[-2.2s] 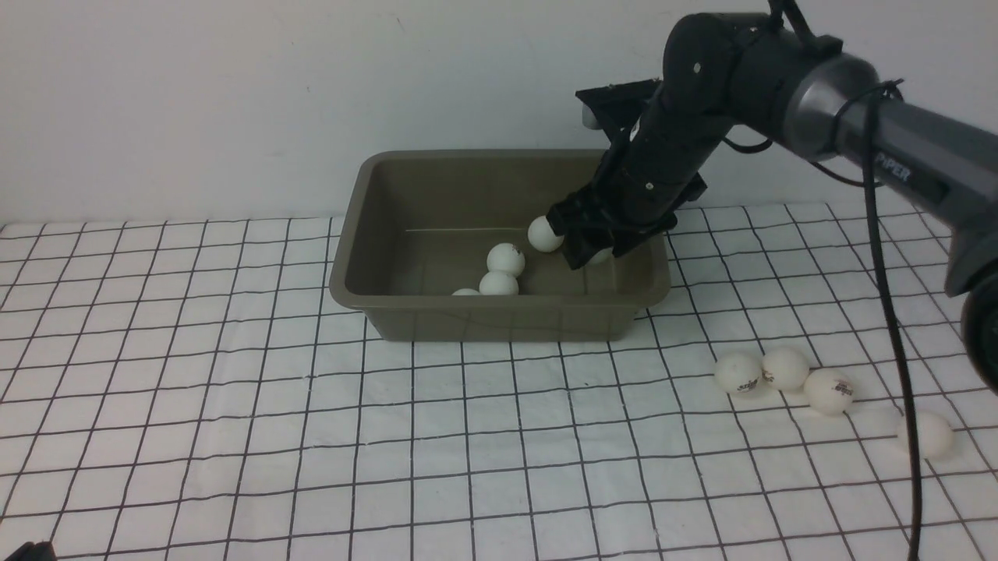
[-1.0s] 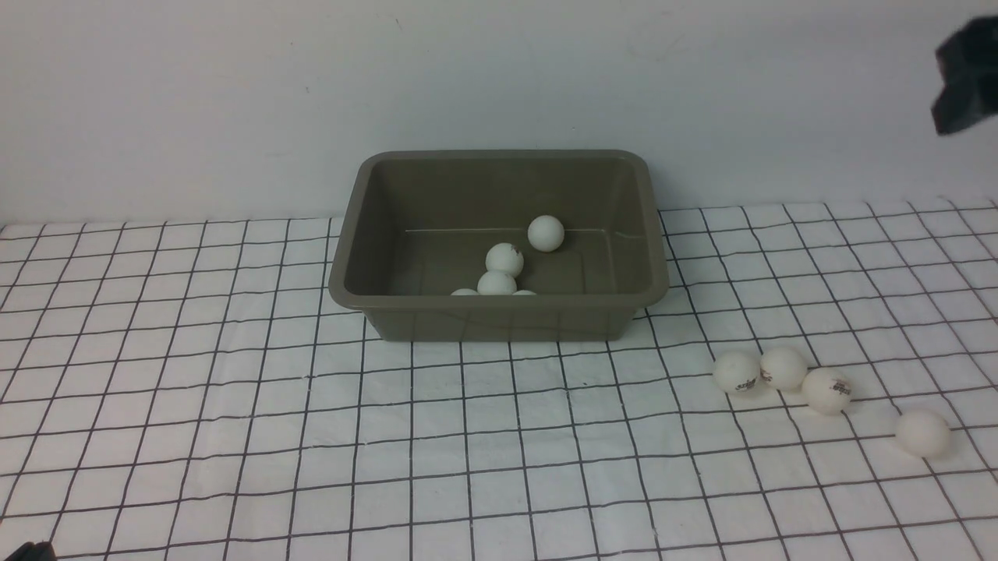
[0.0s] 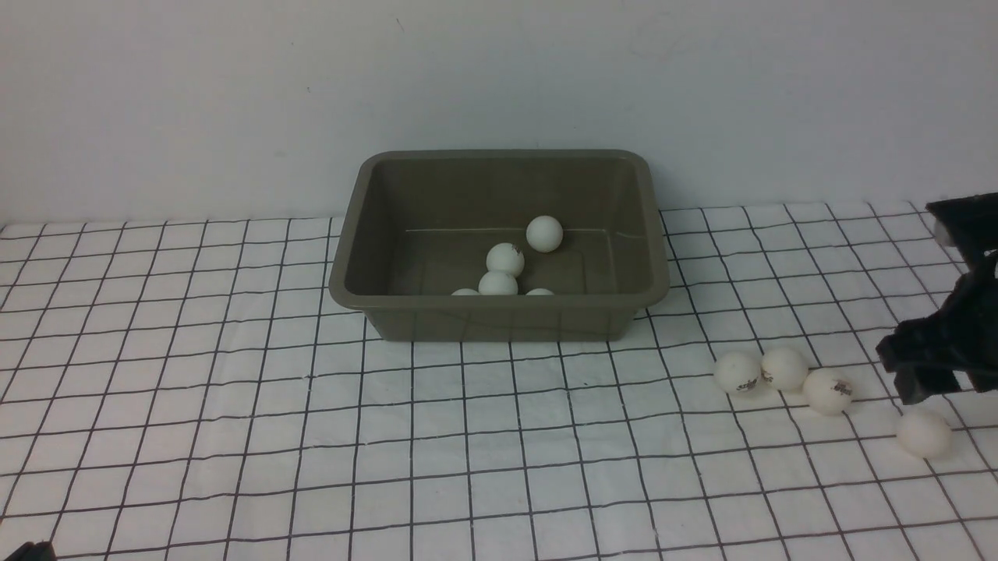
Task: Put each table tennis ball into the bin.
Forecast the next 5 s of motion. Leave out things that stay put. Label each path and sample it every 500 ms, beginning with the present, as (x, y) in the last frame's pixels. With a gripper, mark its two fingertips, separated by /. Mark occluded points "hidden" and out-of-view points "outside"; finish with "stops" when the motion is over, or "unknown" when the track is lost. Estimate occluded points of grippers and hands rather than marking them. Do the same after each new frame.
white table tennis ball: (923, 433) (923, 433) (927, 433) (933, 408) (885, 361) (755, 335) (625, 309) hidden hidden hidden hidden
robot's right gripper: (902, 418)/(962, 407) (906, 431)/(966, 421) (900, 449)/(945, 443) (838, 254)/(882, 249) (593, 220)/(628, 210) (577, 246)/(615, 236) (620, 193)/(662, 177) (739, 187)/(788, 170) (848, 294)/(899, 277) (844, 329)/(886, 305) (821, 362)/(854, 336)

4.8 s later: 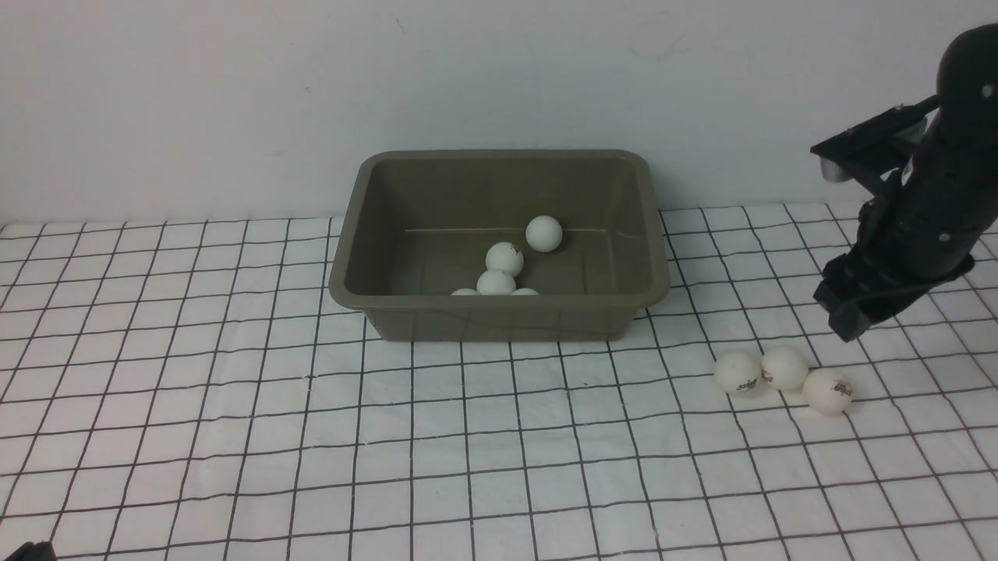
white table tennis ball: (526, 305) (526, 305) (526, 305) (526, 305) (526, 305) (526, 305) (526, 305) (526, 305) (526, 305) (505, 309) (496, 304)
white table tennis ball: (828, 391) (828, 391) (828, 391) (828, 391) (828, 391) (833, 393) (851, 249) (660, 225) hidden (557, 262) (522, 259)
white table tennis ball: (504, 260) (504, 260) (504, 260) (504, 260) (504, 260) (504, 260) (504, 260) (504, 260) (504, 260) (504, 249) (496, 231)
white table tennis ball: (496, 287) (496, 287) (496, 287) (496, 287) (496, 287) (496, 287) (496, 287) (496, 287) (496, 287) (485, 279) (471, 276)
robot's right gripper: (823, 351)/(858, 325) (833, 365)/(867, 342) (818, 372)/(849, 349) (817, 389)/(847, 367) (815, 403)/(845, 381) (814, 419)/(840, 400) (837, 287)/(870, 267) (612, 213)/(642, 194) (593, 260)/(622, 243) (577, 254)/(616, 232) (730, 144)/(780, 115)

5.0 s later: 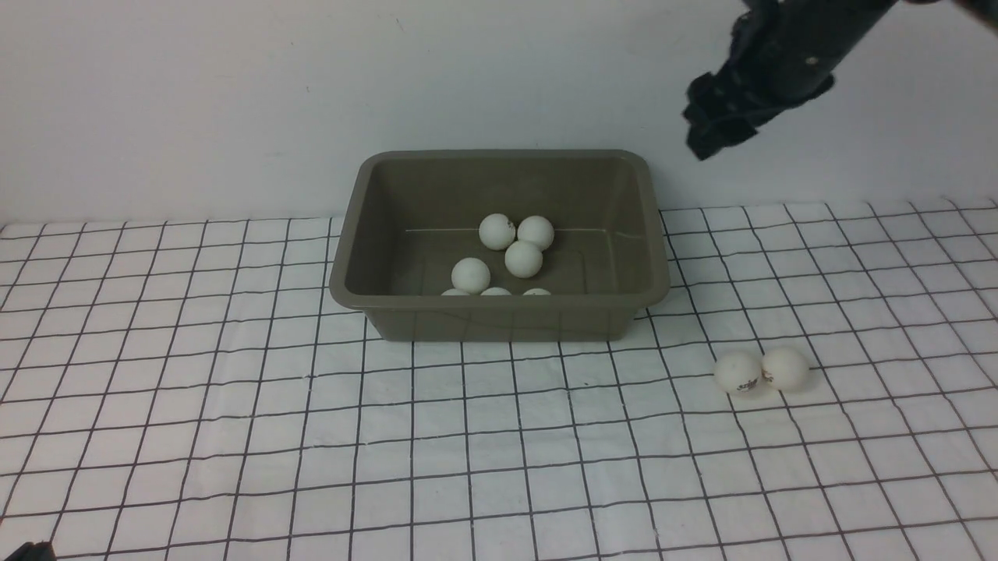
white table tennis ball: (784, 368) (784, 368) (784, 368) (784, 368) (787, 369) (789, 369) hidden hidden hidden (561, 239) (586, 252)
robot's right gripper: (730, 144)/(780, 115) (820, 314)/(868, 292) (799, 356)/(826, 324) (796, 374)/(818, 339) (789, 385)/(804, 347) (775, 390)/(788, 353) (777, 385)/(788, 357) (769, 229)/(791, 204) (532, 179)/(565, 164) (537, 243)/(570, 231) (537, 251)/(578, 237)

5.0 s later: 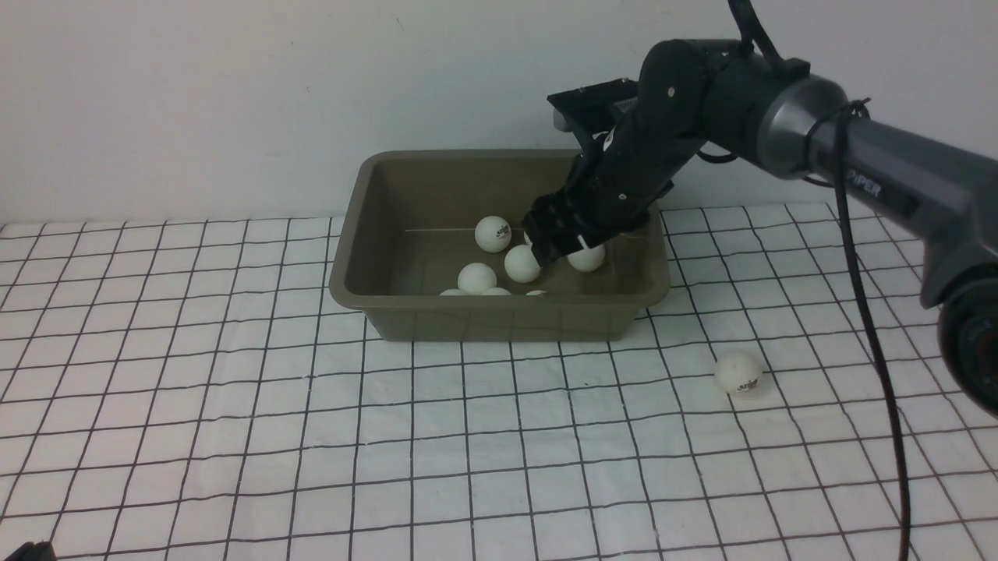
white table tennis ball: (586, 252) (597, 226) (597, 226) (597, 226) (597, 226) (597, 226) (597, 226) (597, 226) (597, 226) hidden hidden
white table tennis ball: (738, 372) (738, 372) (738, 372) (738, 372) (735, 373) (730, 374) (737, 323) (644, 160) (583, 226) (580, 260) (570, 269)
robot's right gripper: (537, 251)/(578, 237) (649, 137)/(700, 117) (787, 250)/(843, 239) (737, 315)/(787, 308) (722, 350)/(769, 341) (694, 383)/(738, 372) (736, 368)/(771, 354) (609, 143)/(646, 134) (558, 240)/(591, 228) (550, 272)/(592, 256) (582, 201)/(624, 177)

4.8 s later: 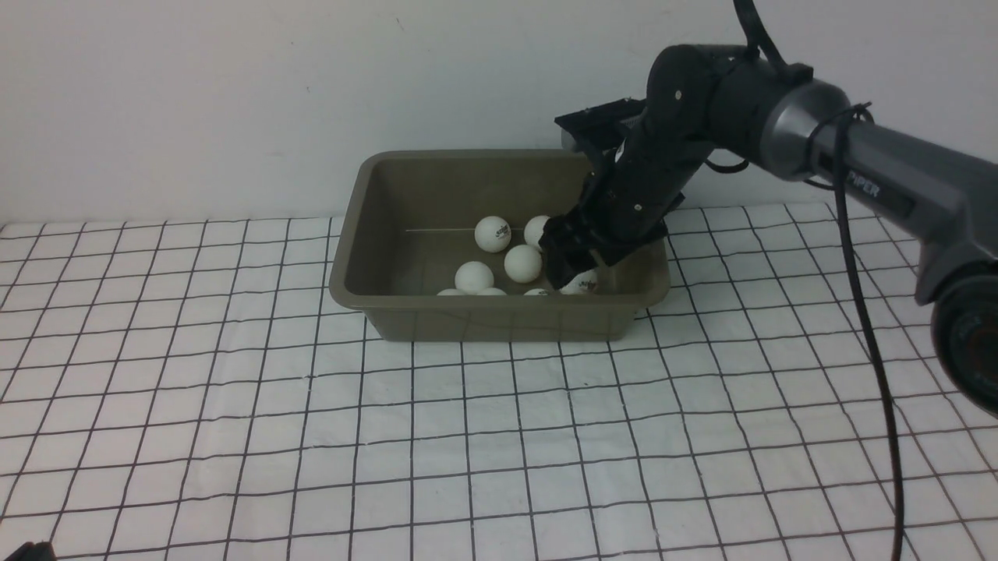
white table tennis ball: (579, 280) (558, 252) (549, 260) stops
robot's right gripper: (561, 263)/(605, 242) (679, 35)/(709, 20) outside outside outside outside outside outside outside outside outside

